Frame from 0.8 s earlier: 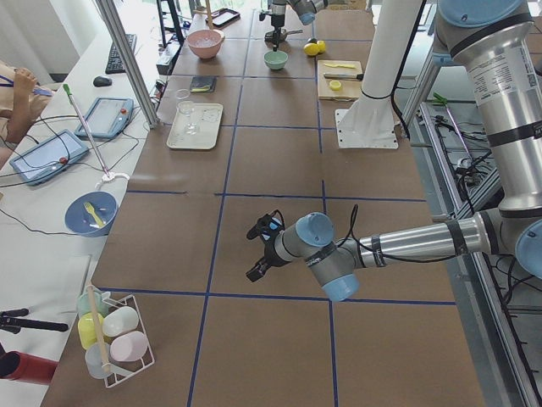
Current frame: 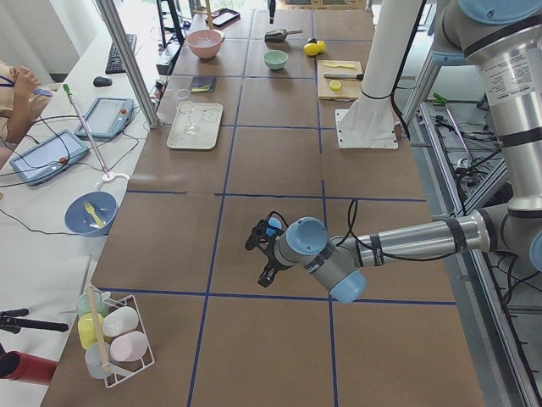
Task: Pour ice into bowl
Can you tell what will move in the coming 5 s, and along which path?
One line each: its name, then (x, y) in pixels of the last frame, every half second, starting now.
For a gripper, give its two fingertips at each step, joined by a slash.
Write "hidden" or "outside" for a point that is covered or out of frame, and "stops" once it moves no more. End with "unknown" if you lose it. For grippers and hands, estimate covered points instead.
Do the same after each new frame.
robot's left gripper: (263, 278)/(277, 254) (259, 293)/(272, 267) (246, 296)/(256, 265) (256, 304)/(264, 272) (256, 304)/(265, 273) (249, 280)/(261, 251) (259, 284)/(266, 255) (261, 286)/(265, 256) stops
robot's right gripper: (272, 21)/(272, 16) (276, 8)/(274, 2) stops

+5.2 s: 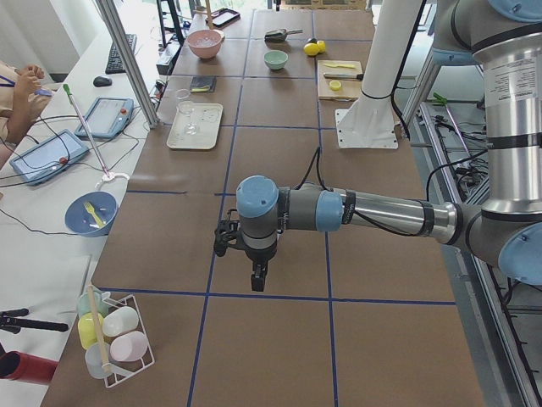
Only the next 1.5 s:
robot's left gripper: (261, 287)/(266, 258) (266, 286)/(272, 256) (271, 291)/(276, 261) (272, 293)/(277, 262)

